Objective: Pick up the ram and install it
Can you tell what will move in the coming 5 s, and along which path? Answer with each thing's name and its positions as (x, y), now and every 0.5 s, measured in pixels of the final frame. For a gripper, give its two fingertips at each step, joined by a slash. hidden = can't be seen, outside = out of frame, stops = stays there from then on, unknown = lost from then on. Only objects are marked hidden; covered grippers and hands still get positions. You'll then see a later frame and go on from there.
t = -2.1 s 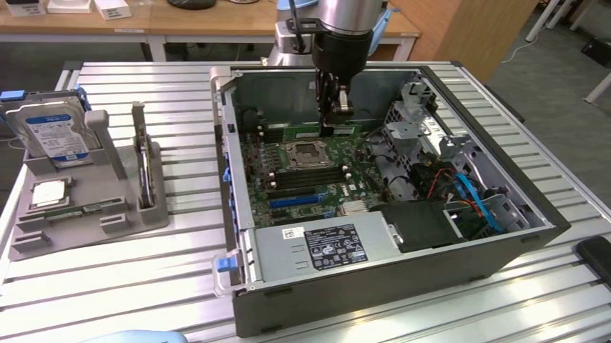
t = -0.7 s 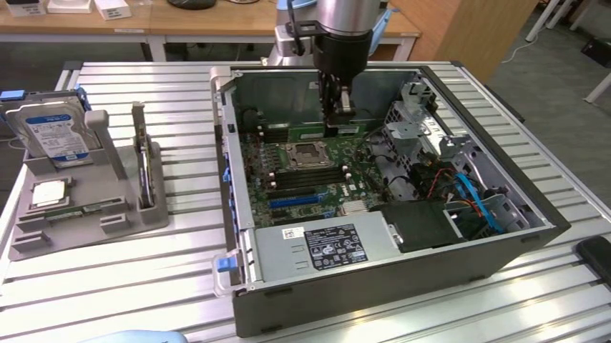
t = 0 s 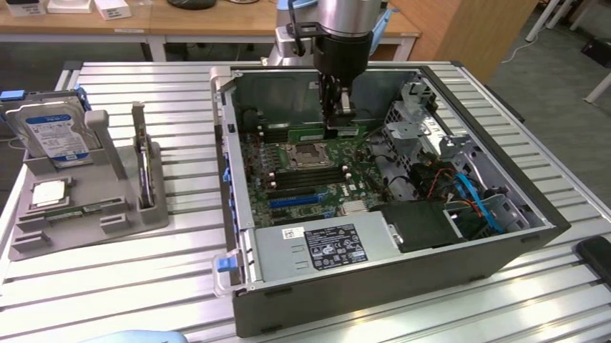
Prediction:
green RAM stick: (327, 133) (325, 136) (323, 138) (323, 140) (322, 142) (321, 144) (320, 146) (319, 148) (318, 150) stops
gripper: (326, 135)/(326, 137) (324, 137)/(325, 139) (321, 139)/(322, 141) (321, 141)/(321, 143) (320, 144)/(320, 145) (319, 146)/(319, 147) (318, 148)/(319, 149) (318, 149)/(319, 151) (318, 151)/(318, 152) stops

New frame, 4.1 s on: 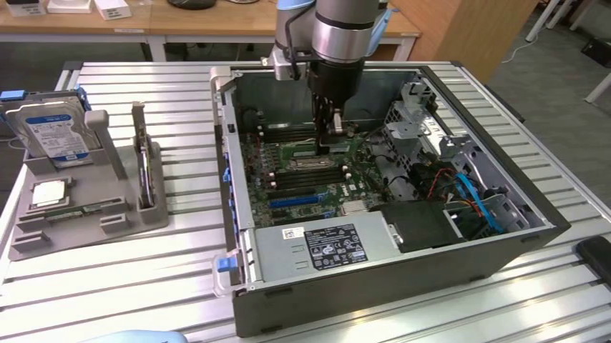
green RAM stick: (318, 151) (317, 152) (317, 154) (316, 155) (316, 156) (316, 156) (315, 158) (315, 159) (314, 161) stops
gripper: (318, 151)/(318, 153) (318, 153)/(318, 155) (317, 155)/(318, 157) (317, 157)/(317, 158) (316, 158)/(317, 159) (316, 158)/(317, 159) (316, 158)/(317, 159) (316, 159)/(316, 161) (315, 161)/(315, 163) stops

